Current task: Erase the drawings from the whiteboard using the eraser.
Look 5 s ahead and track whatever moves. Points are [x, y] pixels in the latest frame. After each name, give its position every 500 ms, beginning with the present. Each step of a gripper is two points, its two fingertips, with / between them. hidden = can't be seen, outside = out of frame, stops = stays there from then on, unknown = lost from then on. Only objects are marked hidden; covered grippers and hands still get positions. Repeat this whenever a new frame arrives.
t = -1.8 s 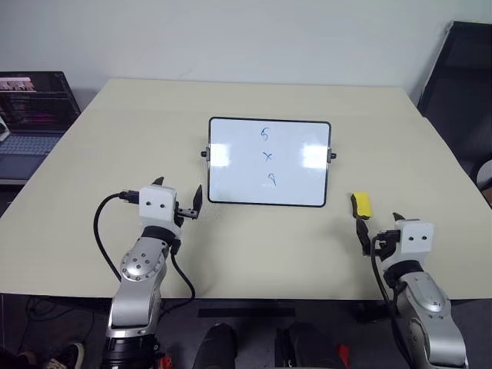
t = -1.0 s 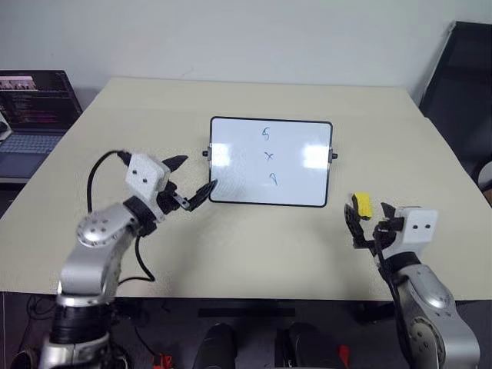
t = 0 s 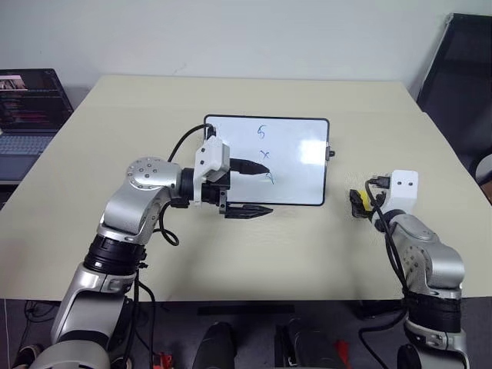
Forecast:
yellow and black eraser: [361, 205] [361, 204] [362, 202] [334, 179] [305, 155] [278, 136] [268, 133] [266, 128] [266, 131] [267, 135] [274, 137]
left gripper: [270, 171]/[274, 211] [260, 176]/[264, 212] [257, 181]/[261, 217] [240, 171]/[251, 202] [224, 160]/[242, 187] [214, 151]/[237, 175] [218, 147]/[240, 171] [220, 147]/[242, 170] [220, 148]/[243, 172] [222, 151]/[244, 174] [221, 153]/[244, 176]
right gripper: [351, 191]/[384, 192] [347, 196]/[377, 195] [350, 195]/[367, 192] [320, 175]/[338, 169] [291, 154]/[309, 147] [263, 137]/[281, 128] [257, 136]/[273, 125] [257, 132]/[273, 121] [258, 135]/[273, 124] [258, 139]/[273, 128] [264, 139]/[280, 130]

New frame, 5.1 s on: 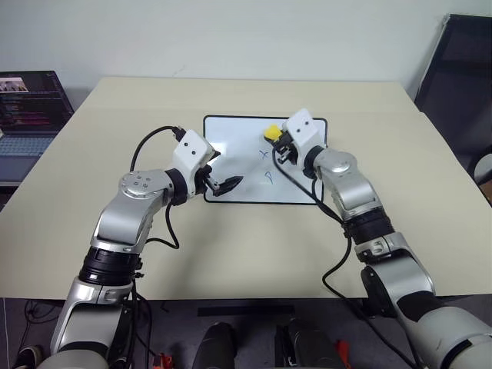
yellow and black eraser: [277, 138] [304, 179] [298, 185] [274, 156] [266, 149] [272, 152] [276, 159] [285, 156] [297, 164] [298, 201] [283, 181]
left gripper: [221, 153]/[244, 177] [205, 170]/[230, 189] [204, 169]/[228, 190] [204, 168]/[228, 189] [209, 168]/[232, 189] [212, 168]/[235, 190] [211, 170]/[234, 192] [210, 172]/[233, 194] [204, 173]/[228, 194] [204, 177]/[228, 198] [207, 178]/[229, 200]
right gripper: [265, 138]/[282, 130] [284, 177]/[304, 171] [279, 183]/[299, 176] [260, 158]/[278, 148] [256, 152]/[271, 141] [264, 157]/[278, 145] [266, 162]/[282, 152] [272, 157]/[290, 149] [281, 161]/[301, 156] [280, 201]/[298, 193] [269, 182]/[286, 173]

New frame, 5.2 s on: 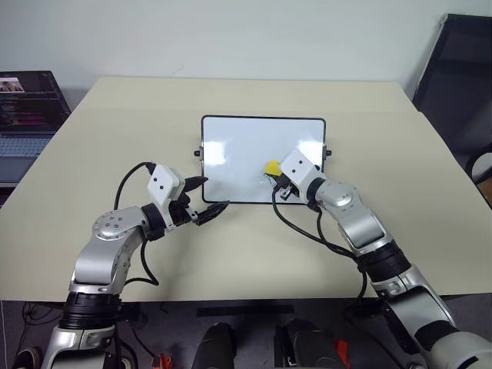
yellow and black eraser: [277, 172] [272, 170] [274, 187] [277, 176] [280, 175] [286, 168] [344, 191] [357, 203] [359, 207] [361, 210] [361, 210]
left gripper: [208, 178]/[230, 201] [211, 178]/[232, 201] [212, 178]/[234, 202] [214, 179]/[235, 203] [214, 179]/[235, 203] [214, 180]/[235, 203] [246, 170]/[258, 204] [294, 179]/[299, 216] [293, 179]/[299, 215] [255, 163]/[274, 190] [164, 175]/[201, 181]
right gripper: [264, 175]/[281, 165] [264, 175]/[278, 162] [268, 193]/[279, 179] [270, 182]/[282, 168] [272, 181]/[285, 168] [278, 172]/[291, 160] [330, 185]/[350, 184] [346, 197]/[365, 195] [347, 195]/[369, 193] [341, 182]/[378, 178] [344, 209]/[382, 201]

